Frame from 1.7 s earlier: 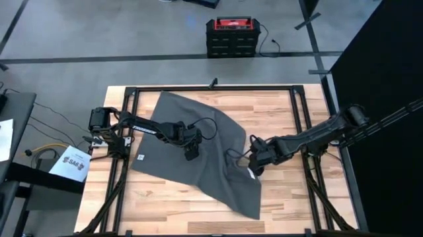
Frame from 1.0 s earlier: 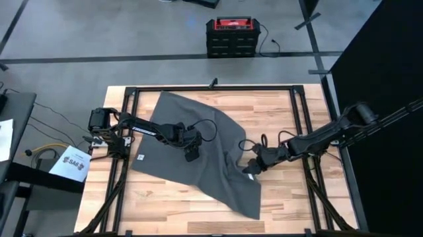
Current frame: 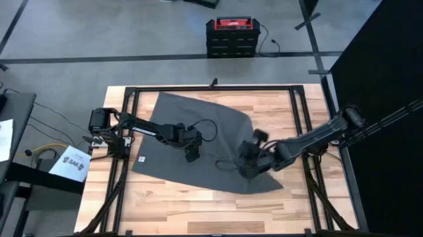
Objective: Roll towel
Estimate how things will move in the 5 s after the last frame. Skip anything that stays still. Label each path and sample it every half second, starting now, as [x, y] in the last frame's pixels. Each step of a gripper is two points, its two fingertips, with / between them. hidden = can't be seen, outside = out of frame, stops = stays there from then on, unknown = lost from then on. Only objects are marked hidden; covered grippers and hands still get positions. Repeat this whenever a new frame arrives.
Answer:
dark grey towel: [200, 147] [199, 148] [198, 148] [199, 149] [201, 149] [203, 150] [207, 150] [210, 150] [210, 150] [211, 146] [211, 142]
left gripper: [202, 146]/[200, 147] [202, 146]/[200, 147] [202, 146]/[200, 147] [202, 146]/[200, 148] [202, 147]/[200, 148] [200, 143]/[198, 146] [199, 138]/[195, 141] [197, 132]/[192, 137] [190, 124]/[183, 129] [186, 116]/[176, 122] [181, 106]/[168, 115]
right gripper: [237, 157]/[239, 154] [240, 156]/[242, 154] [243, 156]/[245, 154] [244, 152]/[247, 150] [244, 142]/[247, 139] [247, 133]/[250, 126] [252, 124]/[256, 111] [257, 116]/[261, 97] [254, 117]/[254, 103] [254, 107]/[253, 99] [260, 98]/[258, 91]

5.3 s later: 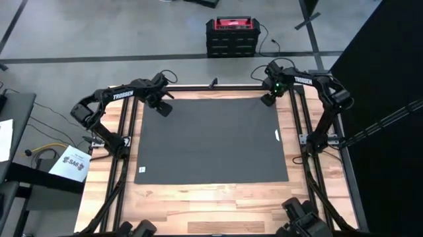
dark grey towel: [211, 142] [211, 142] [211, 142] [211, 142] [212, 141] [212, 140] [212, 140] [212, 146] [213, 152] [213, 157] [213, 159]
left gripper: [174, 98]/[161, 109] [173, 99]/[160, 109] [168, 99]/[157, 107] [158, 98]/[152, 103] [162, 98]/[157, 102] [168, 99]/[165, 101] [171, 102]/[169, 103] [162, 114]/[160, 115] [152, 126]/[150, 128] [147, 138]/[145, 140] [148, 149]/[146, 151]
right gripper: [266, 100]/[262, 92] [266, 101]/[261, 94] [266, 102]/[261, 96] [266, 103]/[262, 98] [268, 102]/[265, 99] [271, 101]/[269, 98] [274, 103]/[273, 101] [279, 116]/[278, 114] [284, 129]/[284, 127] [287, 140]/[287, 137] [286, 149]/[286, 146]

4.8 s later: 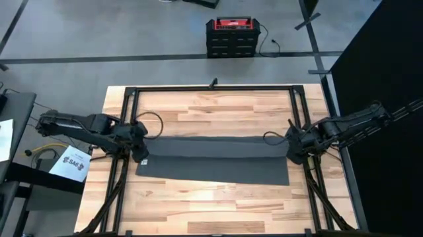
left gripper: [147, 145]/[145, 147] [150, 155]/[148, 157] [150, 158]/[148, 159] [150, 156]/[148, 157] [150, 149]/[148, 151] [147, 126]/[145, 127] [147, 127]/[145, 129] [148, 136]/[146, 137] [148, 141]/[146, 142] [148, 148]/[146, 150] [152, 147]/[142, 155]
right gripper: [288, 144]/[288, 142] [285, 155]/[285, 153] [281, 165]/[281, 162] [280, 166]/[279, 164] [280, 164]/[279, 161] [284, 150]/[283, 147] [287, 149]/[287, 147] [287, 159]/[287, 157] [286, 169]/[286, 166] [286, 169]/[286, 166] [284, 171]/[285, 163]

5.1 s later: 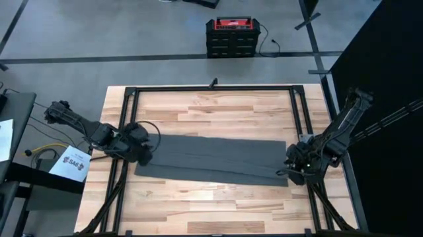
left gripper: [153, 147]/[141, 156] [184, 145]/[175, 152] [195, 142]/[188, 147] [200, 138]/[196, 142] [204, 136]/[200, 139] [204, 136]/[200, 139] [204, 136]/[200, 139] [202, 136]/[198, 139] [192, 138]/[189, 142] [184, 146]/[180, 150] [181, 172]/[178, 176]
right gripper: [283, 172]/[284, 162] [250, 164]/[248, 156] [233, 168]/[231, 163] [220, 175]/[219, 172] [210, 179]/[210, 176] [209, 170]/[209, 167] [206, 168]/[206, 166] [204, 178]/[204, 175] [205, 165]/[205, 162] [208, 153]/[208, 150] [214, 147]/[214, 144]

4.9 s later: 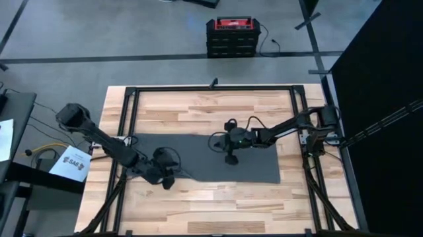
dark grey towel: [204, 158] [204, 158] [204, 157] [209, 150] [213, 149] [214, 147] [213, 145] [211, 145] stops
left gripper: [181, 171]/[177, 175] [182, 177]/[179, 180] [180, 173]/[177, 176] [185, 159]/[182, 162] [176, 158]/[173, 161] [170, 158]/[168, 160] [168, 157]/[166, 160] [167, 157]/[165, 159] [175, 158]/[172, 160] stops
right gripper: [214, 147]/[214, 144] [215, 146]/[215, 144] [215, 145]/[215, 143] [215, 145]/[215, 143] [218, 147]/[218, 144] [223, 143]/[223, 140] [231, 135]/[231, 132] [232, 137]/[232, 134] [228, 145]/[228, 143] [227, 149]/[227, 146] [227, 149]/[227, 147]

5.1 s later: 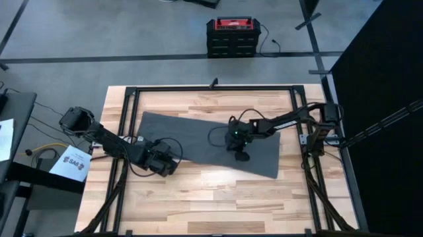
dark grey towel: [208, 144] [206, 142] [204, 141] [201, 139] [199, 140] [197, 141] [196, 140] [194, 139] [192, 138] stops
left gripper: [174, 158]/[172, 161] [174, 158]/[171, 161] [172, 158]/[170, 161] [169, 160]/[166, 162] [167, 156]/[164, 159] [179, 145]/[174, 150] [193, 139]/[188, 144] [190, 139]/[186, 143] [187, 139]/[183, 143] stops
right gripper: [227, 149]/[227, 147] [232, 151]/[231, 148] [238, 148]/[237, 146] [246, 133]/[246, 131] [250, 131]/[249, 128] [246, 138]/[245, 134] [243, 140]/[242, 134] [246, 147]/[245, 134] [248, 154]/[249, 134] [249, 155]/[249, 132] [245, 149]/[246, 127]

